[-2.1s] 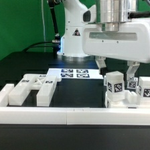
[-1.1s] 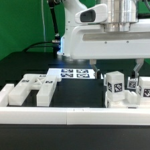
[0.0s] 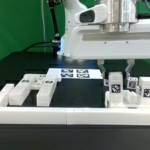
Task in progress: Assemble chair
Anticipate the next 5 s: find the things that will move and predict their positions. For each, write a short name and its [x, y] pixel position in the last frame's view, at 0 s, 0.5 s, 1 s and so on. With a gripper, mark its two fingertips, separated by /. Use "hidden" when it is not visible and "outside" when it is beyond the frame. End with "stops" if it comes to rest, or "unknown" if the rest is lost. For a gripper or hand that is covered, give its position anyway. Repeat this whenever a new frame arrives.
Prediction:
white chair leg with tags: [116, 88] [116, 88] [117, 88] [117, 89] [117, 89] [117, 89] [117, 89] [117, 89] [117, 89] [118, 90] [118, 90]
gripper: [109, 78]/[122, 78] [111, 78]/[123, 79] [114, 78]/[122, 80] [110, 77]/[127, 82] [107, 78]/[132, 81] [104, 79]/[133, 80] [103, 80]/[132, 79] [107, 80]/[126, 79] [110, 80]/[123, 80] [112, 79]/[124, 81] [113, 80]/[124, 82]

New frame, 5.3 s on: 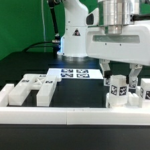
gripper: [109, 78]/[129, 83] [103, 79]/[131, 81] [103, 81]/[133, 81] [102, 82]/[130, 81] [110, 82]/[122, 81] [110, 82]/[123, 82] [114, 81]/[126, 83] [118, 81]/[127, 84] [112, 80]/[133, 85] [107, 81]/[136, 84] [106, 82]/[135, 83]

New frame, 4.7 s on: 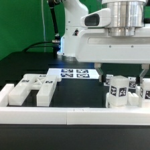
gripper: [106, 82]/[135, 83] [106, 83]/[134, 82] [109, 83]/[127, 82] [112, 83]/[124, 82] [112, 82]/[126, 83] [114, 82]/[126, 84] [115, 82]/[126, 84] [105, 81]/[133, 84] [104, 82]/[133, 83] [104, 83]/[130, 82] [109, 83]/[123, 82]

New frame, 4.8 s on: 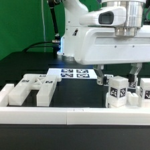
gripper: [104, 84]/[128, 81] [111, 83]/[122, 82] [112, 82]/[125, 83] [113, 82]/[126, 84] [115, 82]/[125, 84] [106, 81]/[133, 85] [105, 82]/[134, 84] [105, 83]/[132, 83] [106, 84]/[125, 82] [110, 84]/[121, 83] [112, 83]/[124, 83]

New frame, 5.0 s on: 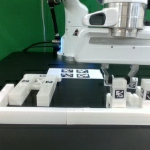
white chair leg with tags: [118, 93] [118, 93] [118, 93] [118, 93] [118, 93] [118, 93] [118, 93] [118, 94] [118, 94] [116, 93] [114, 92]
gripper: [112, 83]/[124, 83] [113, 82]/[126, 84] [107, 81]/[133, 85] [105, 83]/[134, 84] [107, 84]/[132, 83] [107, 85]/[125, 82] [112, 85]/[120, 83] [111, 84]/[122, 83] [112, 83]/[125, 84] [109, 81]/[122, 83] [101, 79]/[128, 84]

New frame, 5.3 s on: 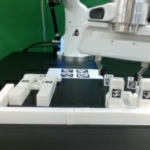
white chair leg with tags: [116, 93] [117, 93] [117, 93] [117, 93] [117, 93] [117, 93] [118, 93] [118, 92] [117, 87] [115, 78] [113, 72]
white chair seat: [128, 104] [129, 104] [129, 104] [129, 104] [129, 104] [129, 104] [129, 104] [129, 103] [128, 99] [126, 92] [125, 87]
second white chair leg with tags: [145, 93] [145, 93] [145, 93] [145, 93] [145, 93] [145, 93] [145, 93] [146, 92] [145, 86] [144, 77] [143, 72]
gripper: [105, 76]/[133, 80] [106, 69]/[134, 72] [104, 72]/[132, 74] [103, 74]/[131, 76] [105, 85]/[131, 87] [102, 91]/[128, 93] [100, 96]/[125, 99] [101, 98]/[122, 101] [105, 98]/[118, 100] [105, 91]/[118, 92] [100, 79]/[113, 81]

